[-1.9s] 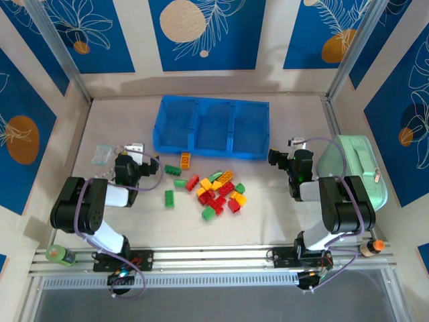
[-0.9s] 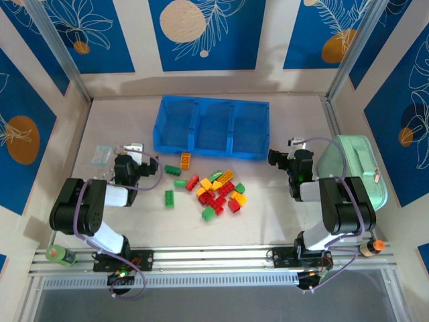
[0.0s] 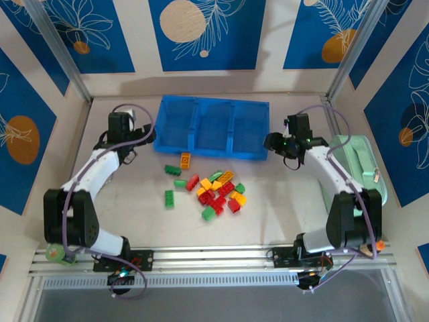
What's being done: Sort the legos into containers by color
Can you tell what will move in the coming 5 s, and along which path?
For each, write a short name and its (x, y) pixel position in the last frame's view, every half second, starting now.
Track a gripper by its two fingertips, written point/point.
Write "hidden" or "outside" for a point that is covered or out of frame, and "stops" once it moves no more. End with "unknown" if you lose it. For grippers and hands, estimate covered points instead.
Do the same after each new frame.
blue three-compartment tray: (212, 127) (212, 126) (213, 120) (214, 118) (214, 118) (217, 118) (214, 118) stops
robot's left gripper: (129, 136)/(150, 131) (141, 128)/(158, 123) (144, 131)/(161, 126) (148, 110)/(164, 107) (161, 112)/(169, 112) (161, 114)/(164, 114) (157, 119)/(159, 119) (144, 119)/(161, 116) (139, 158)/(157, 155) (126, 175)/(145, 172) (123, 181)/(142, 177)
robot's right gripper: (268, 144)/(280, 148) (268, 142)/(270, 142) (267, 135)/(268, 136) (262, 131)/(273, 133) (267, 127)/(279, 130) (269, 132)/(281, 135) (270, 136)/(282, 139) (253, 143)/(269, 144) (211, 170)/(226, 164) (169, 171)/(181, 161) (164, 174)/(174, 163)

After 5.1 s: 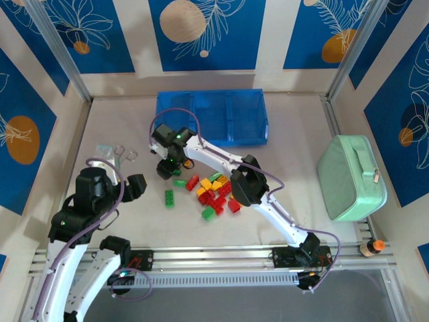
long green lego brick: (172, 170) (173, 171) hidden (209, 122) (208, 125) (206, 129) (204, 129) (202, 128) hidden hidden hidden
robot's left gripper: (123, 181)/(142, 177) (123, 181)/(142, 177) (124, 181)/(143, 176) (142, 184)/(160, 181) (155, 196)/(173, 193) (158, 197)/(175, 194) (159, 197)/(175, 195) (163, 201)/(177, 200) (170, 196)/(177, 196) (188, 152)/(194, 152) (210, 130)/(216, 131)
robot's right gripper: (166, 175)/(176, 164) (171, 173)/(175, 168) (170, 159)/(173, 157) (209, 113)/(213, 113) (204, 120)/(208, 120) (203, 113)/(214, 114) (202, 113)/(215, 112) (218, 129)/(231, 129) (232, 151)/(245, 151) (243, 163)/(256, 164) (249, 167)/(262, 168)

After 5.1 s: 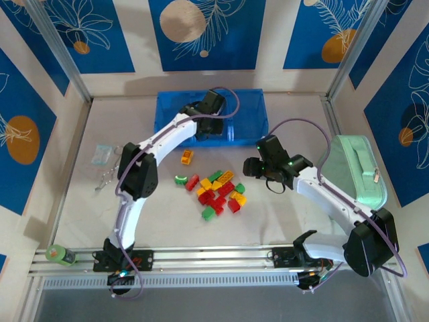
large yellow lego brick: (187, 157) (187, 157) (187, 157) (187, 157) (187, 157) (180, 147) (173, 135) (171, 126) stops
robot's left gripper: (211, 127)/(217, 128) (202, 116)/(218, 118) (182, 152)/(199, 154) (177, 156)/(194, 157) (183, 155)/(194, 156) (181, 158)/(187, 159) (169, 127)/(175, 127) (166, 118)/(178, 119) (156, 123)/(172, 122) (145, 162)/(161, 159) (138, 174)/(155, 171)
robot's right gripper: (249, 168)/(262, 169) (246, 170)/(260, 171) (243, 172)/(258, 173) (244, 172)/(258, 173) (244, 173)/(258, 174) (243, 173)/(258, 174) (242, 174)/(257, 175) (243, 177)/(257, 178) (236, 178)/(250, 178) (201, 171)/(215, 169) (183, 182)/(196, 181)

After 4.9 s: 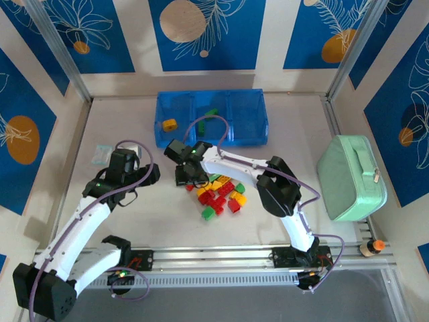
rounded red lego brick: (192, 182) (192, 182) (192, 182) (195, 182) (197, 180) (208, 157) (239, 132) (250, 118) (250, 119) (255, 128) hidden
robot's left gripper: (138, 173)/(155, 170) (137, 175)/(155, 172) (137, 176)/(155, 173) (138, 177)/(155, 174) (139, 177)/(155, 174) (140, 177)/(157, 174) (151, 180)/(167, 178) (158, 182)/(174, 181) (161, 184)/(178, 183) (164, 182)/(181, 181) (168, 180)/(185, 180)
robot's right gripper: (184, 181)/(197, 180) (185, 186)/(198, 185) (188, 185)/(199, 185) (192, 183)/(200, 182) (197, 181)/(202, 180) (203, 162)/(207, 162) (240, 131)/(244, 131) (250, 120)/(254, 120) (249, 119)/(253, 120) (244, 117)/(255, 119) (244, 135)/(256, 136)

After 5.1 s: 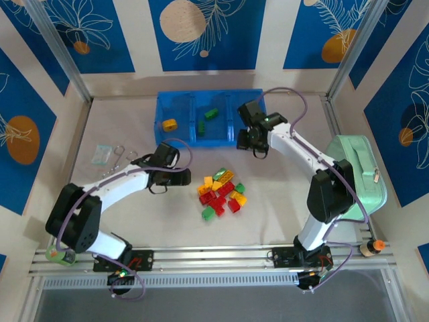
robot's left gripper: (170, 179)/(187, 179) (178, 175)/(195, 175) (181, 178)/(193, 179) (190, 155)/(200, 157) (201, 120)/(210, 121) (199, 107)/(216, 109) (186, 121)/(203, 123) (169, 170)/(186, 171) (166, 171)/(183, 172) (164, 170)/(181, 171) (162, 169)/(179, 170)
robot's right gripper: (244, 145)/(256, 147) (247, 163)/(259, 165) (247, 165)/(260, 168) (250, 168)/(262, 171) (253, 174)/(265, 177) (251, 176)/(265, 179) (237, 172)/(253, 174) (216, 166)/(229, 165) (214, 173)/(227, 172) (211, 172)/(219, 172) (211, 169)/(215, 169)

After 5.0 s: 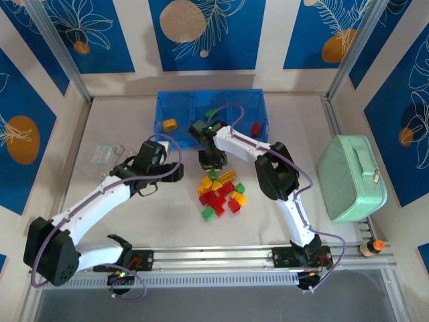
long rounded green lego brick: (212, 172) (210, 140) (214, 124) (212, 122) (207, 123) stops
robot's left gripper: (162, 169)/(179, 170) (159, 171)/(176, 172) (158, 183)/(174, 182) (160, 182)/(176, 183) (174, 181)/(190, 183) (191, 181)/(206, 184) (199, 178)/(214, 182) (199, 180)/(210, 182) (189, 178)/(203, 180) (189, 180)/(202, 182) (189, 179)/(199, 181)
robot's right gripper: (211, 169)/(215, 169) (209, 129)/(213, 129) (214, 122)/(218, 122) (208, 113)/(220, 114) (216, 117)/(230, 118) (237, 143)/(252, 145) (245, 154)/(259, 157) (247, 156)/(261, 160) (249, 157)/(262, 161) stops

